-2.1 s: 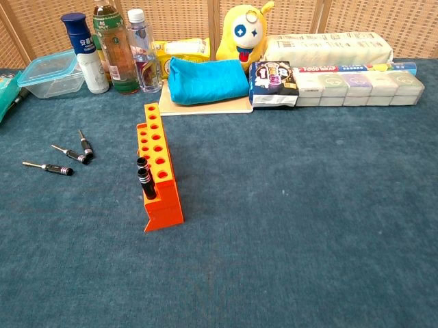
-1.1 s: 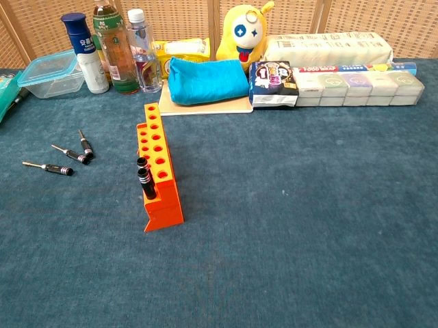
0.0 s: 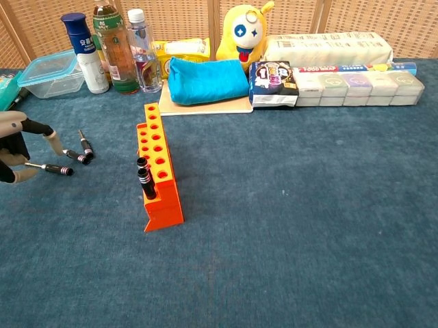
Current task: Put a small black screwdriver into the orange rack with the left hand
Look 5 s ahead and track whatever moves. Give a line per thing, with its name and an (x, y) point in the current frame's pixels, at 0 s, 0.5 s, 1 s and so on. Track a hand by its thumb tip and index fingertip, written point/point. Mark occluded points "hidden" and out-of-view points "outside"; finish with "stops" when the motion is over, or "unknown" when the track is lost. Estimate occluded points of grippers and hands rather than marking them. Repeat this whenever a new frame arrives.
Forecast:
left hand: (36, 171)/(61, 153) (41, 174)/(64, 158) (43, 174)/(66, 159) (46, 174)/(68, 160) (47, 179)/(67, 166) (49, 183)/(69, 171) (49, 179)/(69, 169) (51, 178)/(70, 169) (52, 179)/(69, 171) (53, 180)/(70, 174) (54, 180)/(69, 177)

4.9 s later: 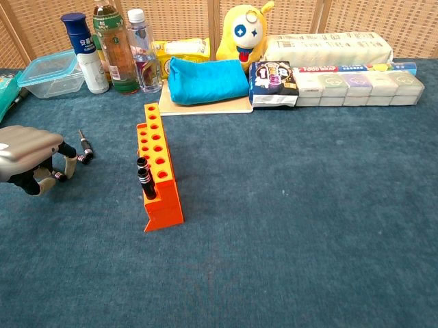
small black screwdriver: (51, 169) (52, 169) (53, 170) (53, 159) (41, 143) (38, 136) (41, 126) (77, 127) (108, 124) (110, 130) (98, 138)
left hand: (54, 180)/(69, 176) (55, 180)/(69, 178) (55, 180)/(69, 178) (45, 169)/(59, 167) (29, 149)/(43, 146) (23, 138)/(37, 133) (16, 122)/(30, 113) (55, 121)/(68, 112) (88, 115)/(101, 105) (89, 120)/(102, 109) (79, 128)/(93, 120)

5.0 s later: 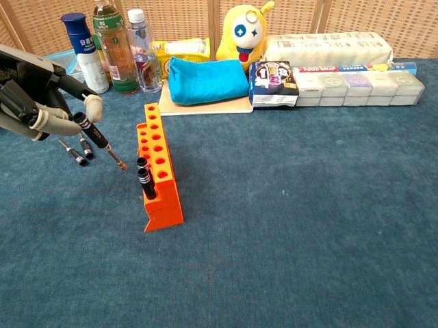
small black screwdriver: (98, 138) (109, 128) (118, 137) (119, 138) (121, 140) (126, 141) (127, 141) (129, 145) (129, 149) (132, 152) (135, 158)
left hand: (79, 128)/(93, 120) (92, 117)/(105, 109) (101, 125)/(116, 118) (103, 127)/(117, 120) (107, 130)/(120, 122) (112, 131)/(125, 123) (113, 132)/(126, 124) (115, 135)/(128, 127) (116, 138)/(129, 131) (118, 142)/(131, 135) (121, 144)/(135, 138)

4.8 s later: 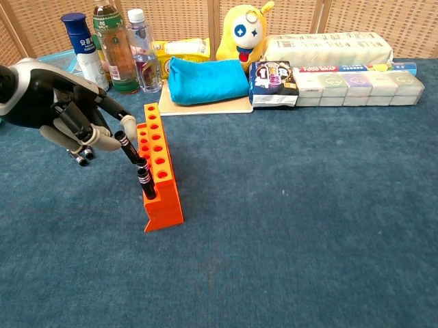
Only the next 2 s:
small black screwdriver: (133, 155) (140, 162) (145, 167) stops
left hand: (119, 144)/(132, 138) (123, 143)/(139, 137) (127, 137)/(145, 132) (80, 111)/(117, 87) outside

